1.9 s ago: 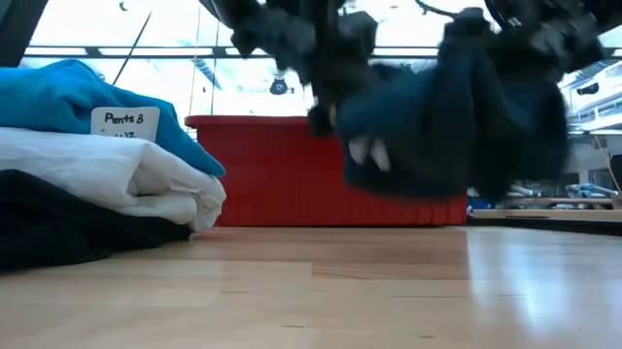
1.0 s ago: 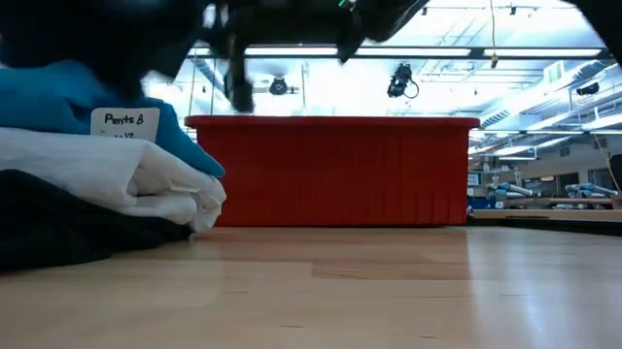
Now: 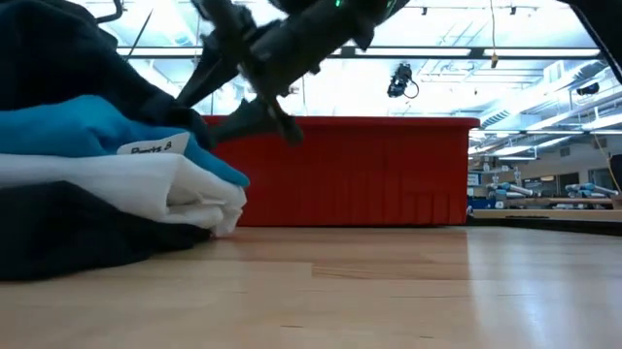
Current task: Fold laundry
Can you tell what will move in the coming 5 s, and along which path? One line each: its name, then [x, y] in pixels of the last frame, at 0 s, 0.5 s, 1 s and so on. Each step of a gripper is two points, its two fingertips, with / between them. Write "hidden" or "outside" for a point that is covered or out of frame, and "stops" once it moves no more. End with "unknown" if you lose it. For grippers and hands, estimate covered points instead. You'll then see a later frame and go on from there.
folded navy garment: [73, 76] [163, 85] [335, 78] [342, 76] [348, 76] [351, 76] [373, 77] [410, 74] [434, 44] [374, 2] hidden
folded teal pants: [102, 136] [155, 128] [326, 118] [336, 120] [345, 122] [345, 122] [369, 125] [408, 129] [423, 103] [362, 18] [340, 14]
folded white garment: [119, 189] [165, 186] [330, 174] [337, 175] [342, 175] [342, 175] [370, 178] [415, 178] [433, 138] [389, 39] [350, 34]
folded black garment: [80, 233] [117, 239] [296, 237] [305, 235] [311, 235] [311, 235] [342, 237] [391, 238] [406, 205] [344, 91] [319, 74]
robot's left gripper: [31, 147]/[51, 138] [133, 177]/[161, 162] [283, 182]/[315, 156] [276, 136]/[307, 109] [203, 114]/[242, 81] [160, 88]/[217, 22] [173, 197]/[259, 139] [310, 244]/[370, 198] [362, 172]/[372, 162] [332, 78]/[338, 70] [308, 67]/[311, 61]
robot's right gripper: [185, 113]/[211, 143] [296, 102]/[315, 117] [406, 71]/[420, 89] [403, 54]/[411, 78] [384, 48]/[390, 76] [371, 60]/[383, 115] [367, 150]/[382, 191] [376, 206]/[387, 244] [403, 158]/[405, 168] [355, 55]/[357, 64] [332, 47]/[334, 53]

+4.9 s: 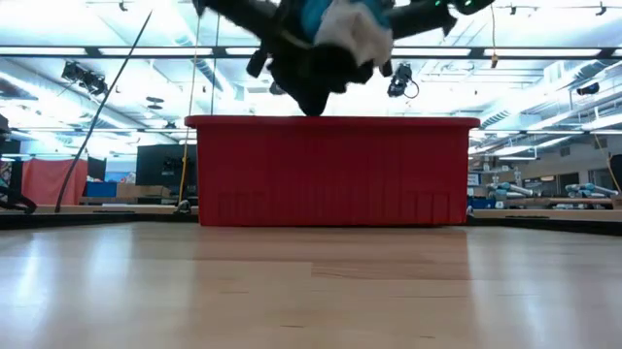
robot's left gripper: [313, 56]/[316, 49] [291, 153]/[295, 148] [278, 190]/[294, 175] [280, 78]/[289, 61] [295, 47]/[306, 28] [270, 131]/[284, 116] [275, 153]/[285, 142] [279, 150]/[288, 141] [264, 130]/[271, 120] [292, 8]/outside [248, 2]/outside
robot's right gripper: [335, 35]/[336, 42] [334, 137]/[338, 141] [352, 166]/[367, 176] [359, 82]/[368, 96] [372, 49]/[372, 65] [393, 121]/[395, 126] [387, 132]/[389, 133] [410, 140]/[410, 140] [406, 99]/[406, 99] [429, 4]/[429, 4] outside

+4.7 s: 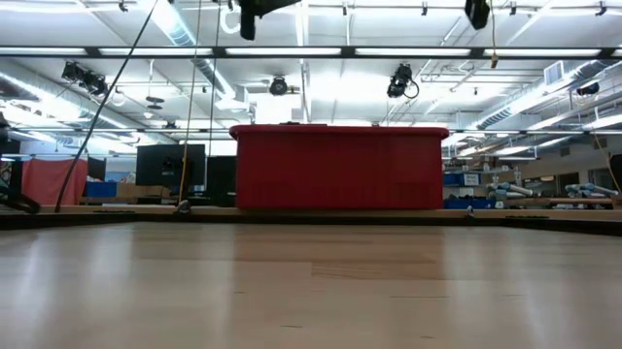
robot's left gripper: outside [229, 11]/[230, 8] [194, 7]/[194, 7] [205, 38]/[205, 38] [185, 75]/[185, 75] [163, 95]/[163, 95] [167, 95]/[167, 95] [162, 96]/[162, 96] [162, 97]/[161, 96] [169, 94]/[168, 92] [165, 64]/[164, 64]
robot's right gripper: outside outside outside [467, 21]/[467, 21] [479, 53]/[479, 53] [487, 78]/[486, 78] [486, 80]/[486, 80] [478, 99]/[478, 99] [477, 104]/[477, 105] [477, 113]/[477, 113] [483, 109]/[483, 109]

